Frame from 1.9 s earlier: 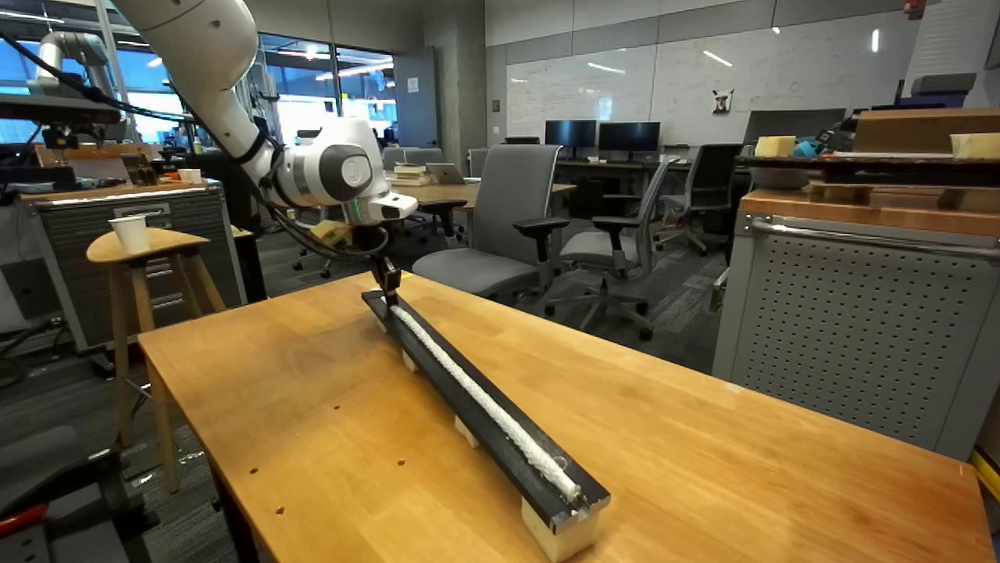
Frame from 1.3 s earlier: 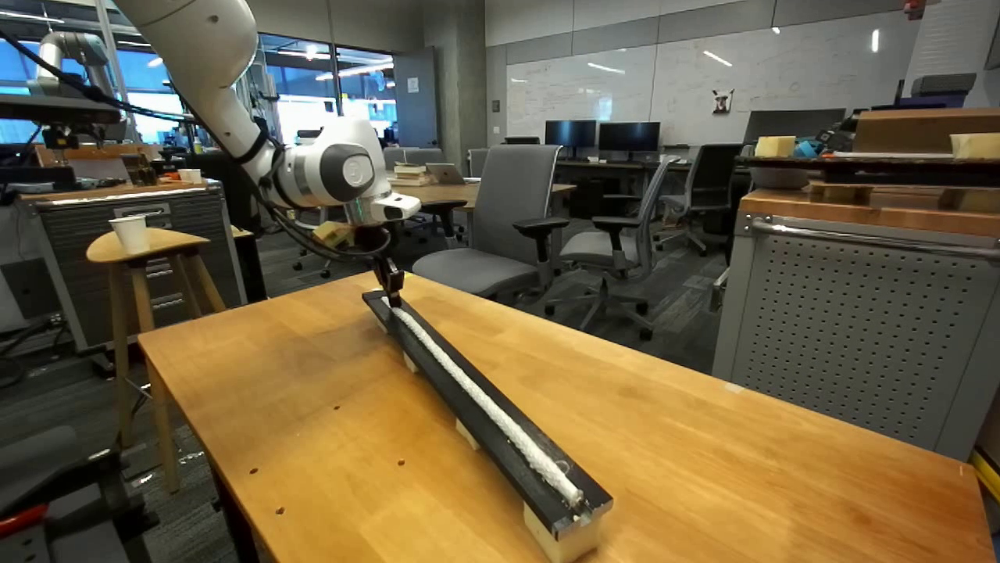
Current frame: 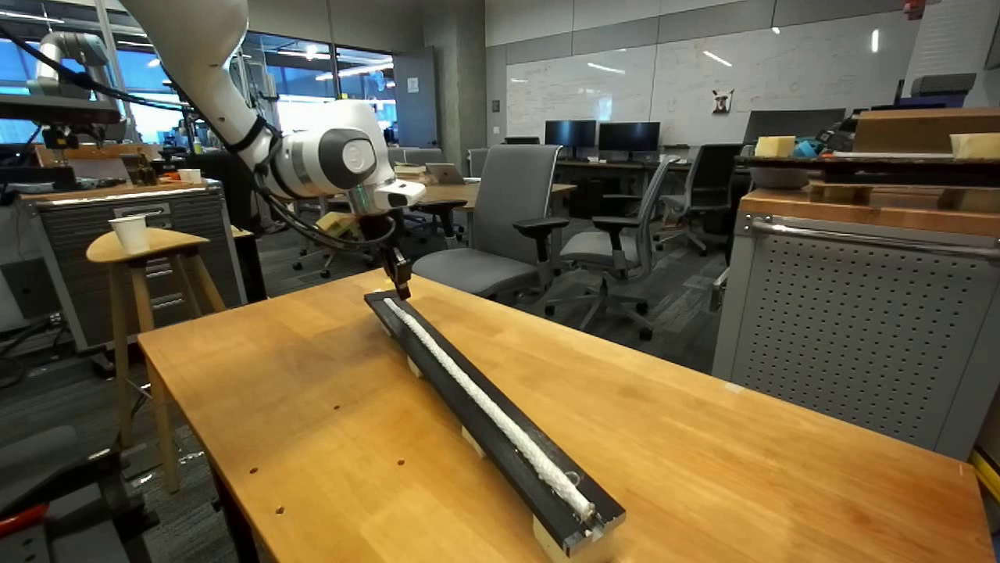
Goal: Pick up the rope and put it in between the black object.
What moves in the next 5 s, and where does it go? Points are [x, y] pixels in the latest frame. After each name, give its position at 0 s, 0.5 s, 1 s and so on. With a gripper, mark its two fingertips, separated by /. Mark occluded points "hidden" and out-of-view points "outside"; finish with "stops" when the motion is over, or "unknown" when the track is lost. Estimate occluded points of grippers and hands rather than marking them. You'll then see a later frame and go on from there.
gripper: [406, 297]/[406, 297] [399, 305]/[399, 304] [397, 310]/[397, 310] [397, 315]/[397, 315] [400, 314]/[400, 314] [407, 317]/[407, 317] [411, 319]/[411, 319] [416, 324]/[415, 324] [423, 329]/[423, 329] [429, 333]/[429, 333] [432, 335]/[432, 334]

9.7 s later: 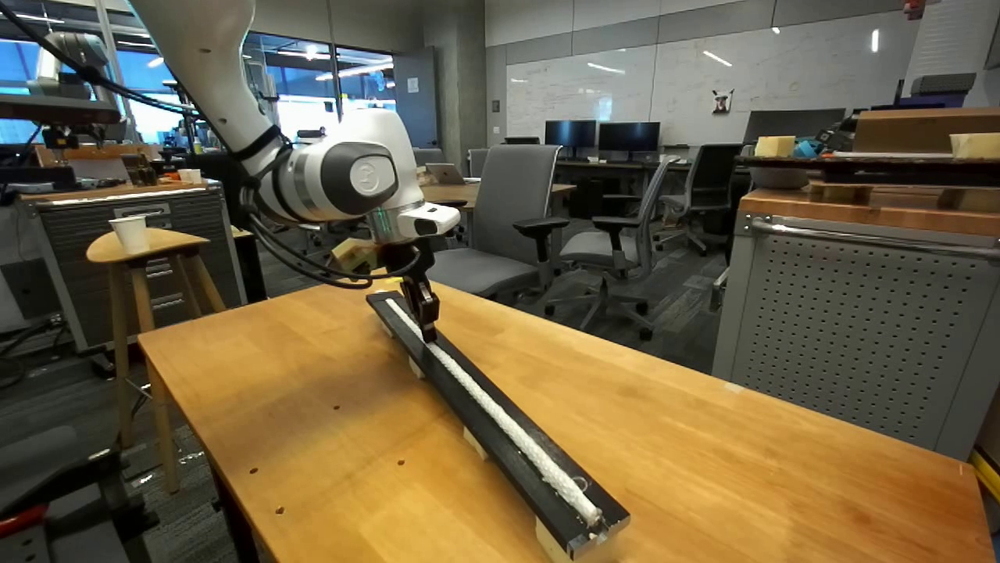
gripper: [431, 340]/[431, 340] [436, 345]/[436, 345] [439, 347]/[439, 347] [446, 351]/[445, 351] [447, 353]/[447, 353] [450, 357]/[450, 356] [458, 351]/[458, 351] [446, 332]/[446, 332] [437, 350]/[436, 350] [437, 359]/[437, 359] [444, 357]/[444, 357]

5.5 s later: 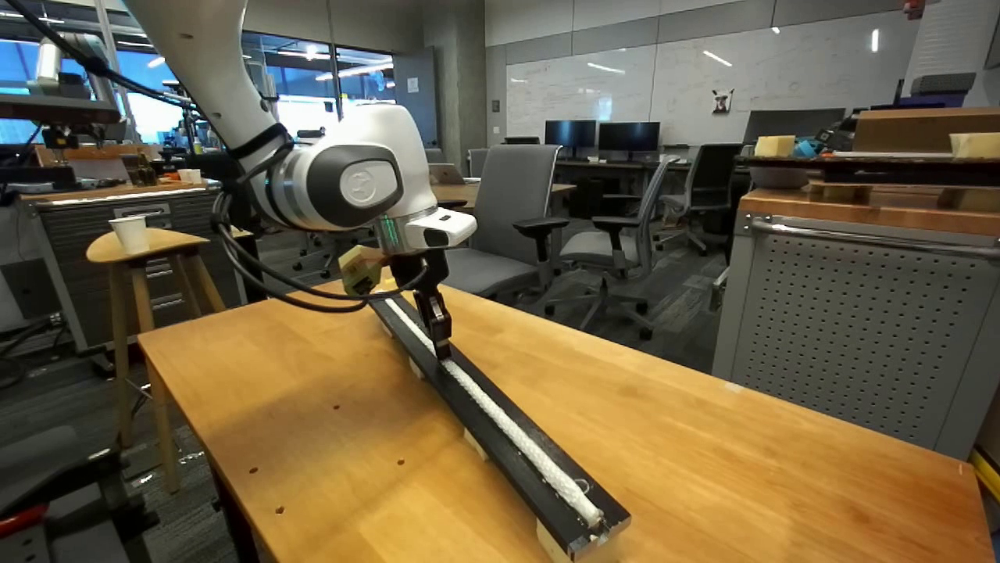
white rope: [503, 419] [503, 419] [505, 421] [505, 421] [506, 422] [506, 422] [506, 422] [507, 423] [510, 427] [514, 432] [517, 436]
gripper: [444, 357]/[444, 357] [445, 360]/[445, 359] [448, 362]/[448, 361] [453, 365]/[453, 365] [457, 369]/[457, 369] [459, 371]/[458, 371] [461, 375]/[461, 375] [467, 380]/[467, 380] [471, 385]/[471, 385] [476, 393]/[475, 392] [479, 399]/[479, 398]

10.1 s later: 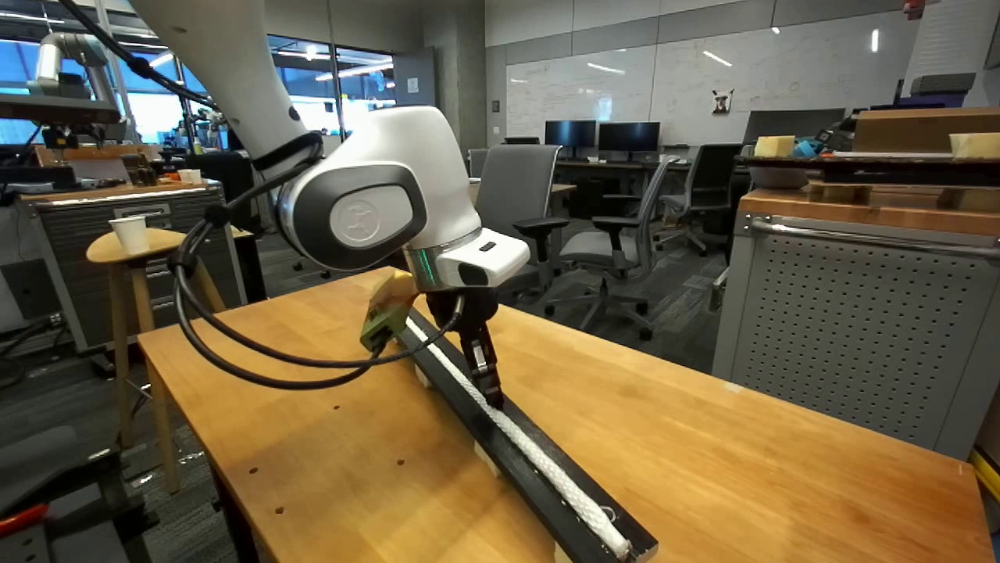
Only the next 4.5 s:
gripper: [495, 403]/[495, 402] [503, 402]/[503, 401] [487, 392]/[487, 392] [492, 392]/[492, 392] [482, 409]/[481, 408] [483, 398]/[483, 398] [487, 398]/[486, 398] [491, 405]/[491, 405] [502, 409]/[502, 409] [515, 424]/[515, 423]

